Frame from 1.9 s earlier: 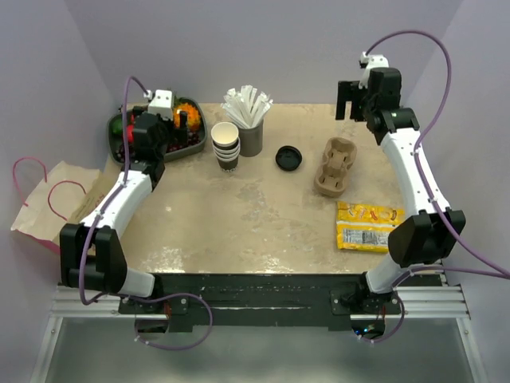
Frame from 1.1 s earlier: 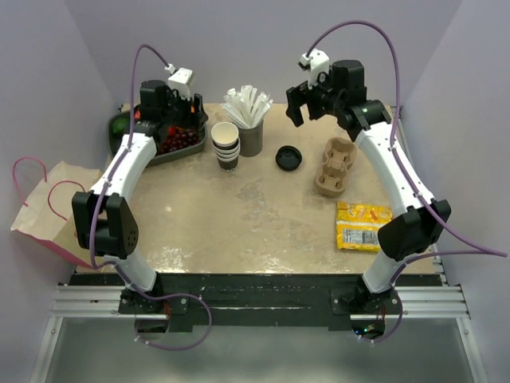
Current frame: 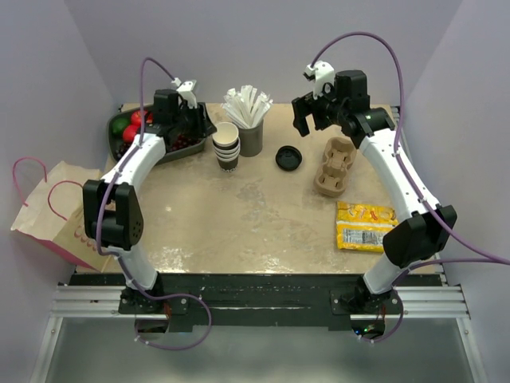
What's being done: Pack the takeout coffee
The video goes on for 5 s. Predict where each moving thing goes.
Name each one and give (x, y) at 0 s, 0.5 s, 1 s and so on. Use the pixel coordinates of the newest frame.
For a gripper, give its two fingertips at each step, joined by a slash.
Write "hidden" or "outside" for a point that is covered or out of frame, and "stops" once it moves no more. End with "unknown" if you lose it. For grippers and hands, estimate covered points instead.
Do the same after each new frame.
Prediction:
black paper coffee cup: (226, 140) (222, 142) (221, 133) (216, 115) (217, 140) (220, 196) (226, 206) (229, 208) (226, 200) (218, 199) (223, 199)
robot's left gripper: (207, 129)/(216, 129) (212, 132)/(212, 132) (211, 123)/(211, 123) (207, 115)/(207, 115) (207, 111)/(207, 111) (225, 193)/(225, 193) (229, 192)/(229, 192) (229, 188)/(231, 191) (228, 171)/(233, 183) (213, 167)/(220, 175) (213, 174)/(218, 181)
robot's right gripper: (295, 123)/(320, 109) (295, 124)/(320, 109) (294, 126)/(318, 112) (293, 128)/(317, 114) (294, 125)/(319, 111) (295, 131)/(320, 118) (298, 136)/(323, 122) (298, 140)/(322, 127) (295, 137)/(319, 124) (287, 138)/(309, 124) (287, 139)/(308, 125)

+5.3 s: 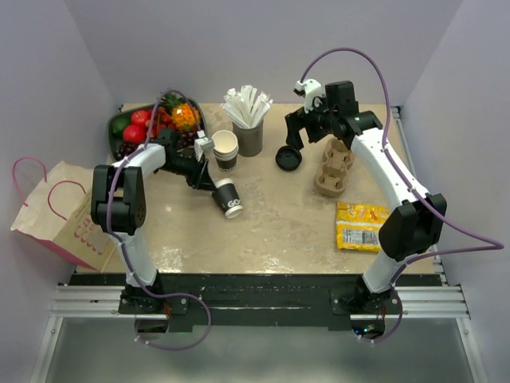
robot's left gripper: (216, 187)/(218, 189) (213, 187)/(213, 187) (208, 189)/(208, 189) (213, 198)/(213, 198) (215, 198)/(215, 198) (216, 199)/(216, 203) (229, 181)/(229, 193) (203, 146)/(213, 155) (201, 143)/(211, 149) stops
robot's right gripper: (288, 141)/(309, 127) (288, 143)/(310, 128) (289, 145)/(310, 130) (289, 152)/(310, 138) (291, 151)/(313, 137) (291, 153)/(313, 138) (291, 153)/(312, 139) (285, 164)/(296, 152) (279, 163)/(287, 154) (281, 156)/(287, 150) (294, 146)/(299, 142)

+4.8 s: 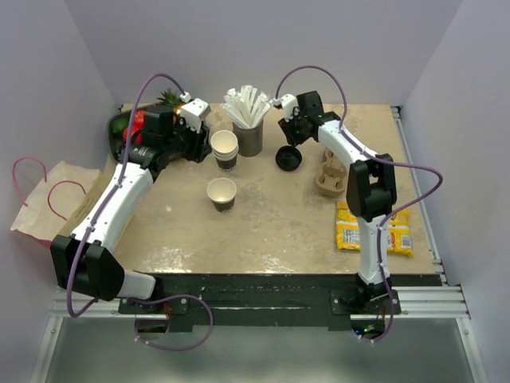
black plastic lid: (288, 157) (288, 157) (288, 157) (290, 157) (290, 155) (291, 150) (278, 142) (252, 153) (230, 167) (223, 176) (220, 180)
robot's left gripper: (201, 143)/(211, 149) (201, 144)/(211, 150) (200, 144)/(210, 150) (201, 144)/(211, 150) (202, 145)/(212, 151) (205, 145)/(214, 152) (216, 140)/(224, 148) (232, 155)/(237, 165) (203, 161)/(213, 172) (172, 164)/(187, 169) (180, 172)/(194, 175)
robot's right gripper: (289, 142)/(295, 137) (295, 149)/(299, 146) (296, 150)/(299, 148) (298, 152)/(299, 151) (299, 150)/(299, 150) (302, 139)/(302, 139) (292, 132)/(293, 132) (259, 143)/(259, 143) (238, 156)/(238, 156) (228, 166)/(228, 166) (225, 171)/(225, 170)

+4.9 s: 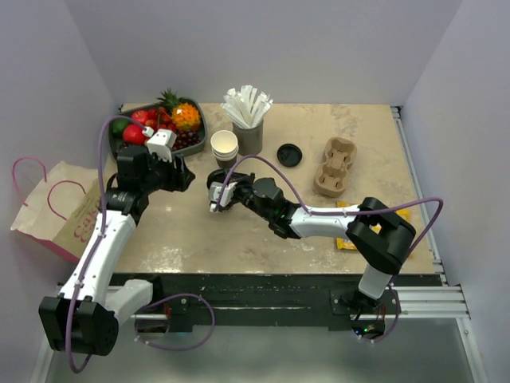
black paper coffee cup: (222, 194) (222, 194) (222, 195) (223, 198) (224, 202) (225, 203) (228, 206) (229, 207) (229, 208) (228, 207) (225, 205)
black plastic lid: (220, 180) (220, 180) (222, 182) (221, 188) (221, 192) (225, 195) (228, 196) (229, 199) (229, 200) (227, 198) (226, 195)
robot's left gripper: (180, 172)/(194, 175) (192, 175)/(204, 177) (197, 172)/(208, 174) (201, 176)/(211, 178) (204, 178)/(213, 181) (207, 182)/(215, 184) (211, 186)/(218, 189) (212, 187)/(219, 190) (214, 186)/(220, 189) (220, 190)/(225, 194) (221, 193)/(226, 196)
robot's right gripper: (225, 171)/(225, 170) (224, 170)/(225, 170) (226, 173)/(226, 173) (225, 179)/(225, 178) (224, 188)/(225, 182) (227, 191)/(228, 184) (225, 195)/(226, 186) (240, 185)/(246, 176) (254, 215)/(256, 213) (244, 221)/(247, 219) (241, 214)/(243, 212)

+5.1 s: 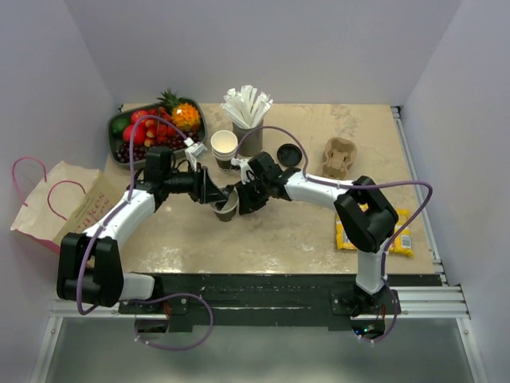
robot's right gripper: (240, 213)/(243, 211) (241, 208)/(244, 206) (245, 201)/(248, 200) (243, 188)/(247, 187) (241, 187)/(244, 186) (254, 178)/(257, 177) (244, 192)/(249, 186) (240, 191)/(245, 185) (233, 191)/(237, 185) (239, 191)/(243, 181) (242, 203)/(246, 189)

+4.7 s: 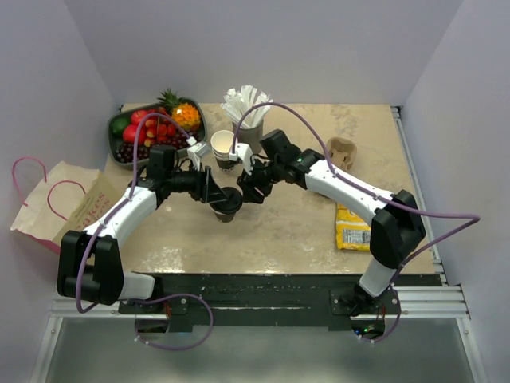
black paper coffee cup: (226, 205) (225, 205) (223, 204) (221, 203) (220, 203) (218, 203) (216, 203) stops
black plastic lid: (228, 199) (226, 199) (223, 198) (220, 196) (219, 196) (217, 197) (215, 197) stops
robot's left gripper: (222, 193)/(228, 197) (222, 193)/(228, 197) (221, 192)/(226, 196) (219, 192)/(225, 196) (216, 196)/(222, 200) (216, 197)/(222, 201) (215, 197)/(221, 201) (215, 198)/(221, 201) (197, 186)/(208, 191) (196, 203)/(208, 202) (199, 207)/(208, 203)
robot's right gripper: (244, 200)/(248, 187) (239, 208)/(243, 195) (235, 202)/(238, 189) (232, 204)/(236, 192) (232, 206)/(236, 193) (228, 195)/(235, 186) (222, 196)/(229, 189) stops

